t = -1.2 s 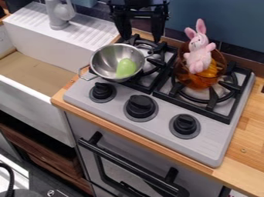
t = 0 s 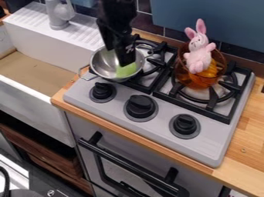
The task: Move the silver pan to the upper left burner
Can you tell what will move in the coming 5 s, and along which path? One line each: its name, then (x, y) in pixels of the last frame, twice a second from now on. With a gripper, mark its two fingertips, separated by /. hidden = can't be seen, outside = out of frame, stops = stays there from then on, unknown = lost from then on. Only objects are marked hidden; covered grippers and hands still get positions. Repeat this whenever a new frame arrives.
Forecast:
silver pan: (117, 63) (117, 63) (117, 63) (117, 63) (118, 60) (112, 56) (109, 50) (116, 47) (124, 47) (128, 47) (130, 46)
green toy fruit: (126, 68) (126, 68) (126, 68) (126, 68) (127, 65) (114, 58) (111, 51) (119, 47) (127, 46) (132, 45) (138, 46)
black robot gripper: (110, 50)/(127, 66) (103, 57)/(117, 74) (98, 64)/(111, 82) (103, 70)/(115, 90) (112, 76)/(118, 86) (119, 71)/(125, 78) (122, 62)/(127, 69) (132, 58)/(137, 64) (143, 58)/(148, 64) (145, 57)/(152, 64) (142, 55)/(155, 66)

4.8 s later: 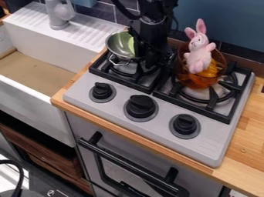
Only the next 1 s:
black robot gripper: (146, 57)/(154, 65) (135, 52)/(155, 68) (131, 45)/(154, 65)

